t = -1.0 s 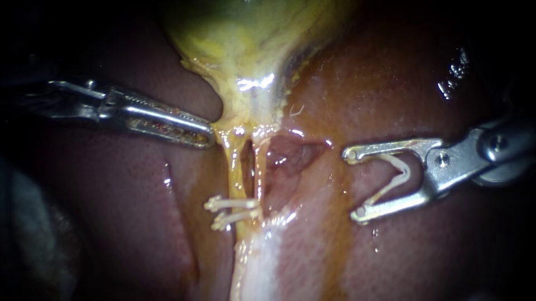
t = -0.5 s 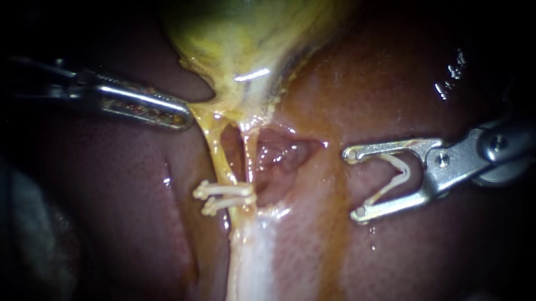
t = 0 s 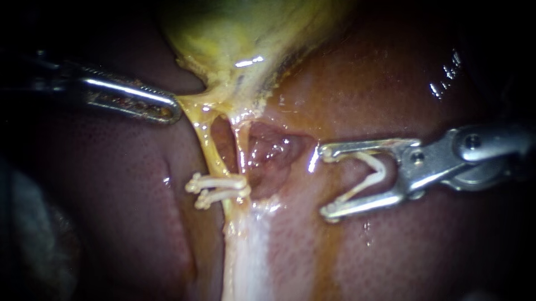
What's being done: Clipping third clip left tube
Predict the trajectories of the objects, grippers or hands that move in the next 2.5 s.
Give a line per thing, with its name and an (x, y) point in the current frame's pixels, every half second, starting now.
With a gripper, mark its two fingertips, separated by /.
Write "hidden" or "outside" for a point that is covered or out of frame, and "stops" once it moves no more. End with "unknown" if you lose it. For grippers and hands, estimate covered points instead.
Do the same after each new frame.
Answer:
white surgical clip: (361, 178) (274, 174) (245, 157) (229, 152) (218, 140) (207, 128)
left gripper: (180, 106)/(178, 115) (184, 100)/(182, 110) (188, 97)/(185, 105) (188, 100)/(185, 108) (191, 101)/(189, 110) (195, 102)/(192, 111)
right gripper: (321, 152)/(322, 214) (237, 153)/(232, 205) (220, 141)/(199, 183) (209, 136)/(188, 174) (193, 126)/(175, 160) (177, 116)/(162, 145)

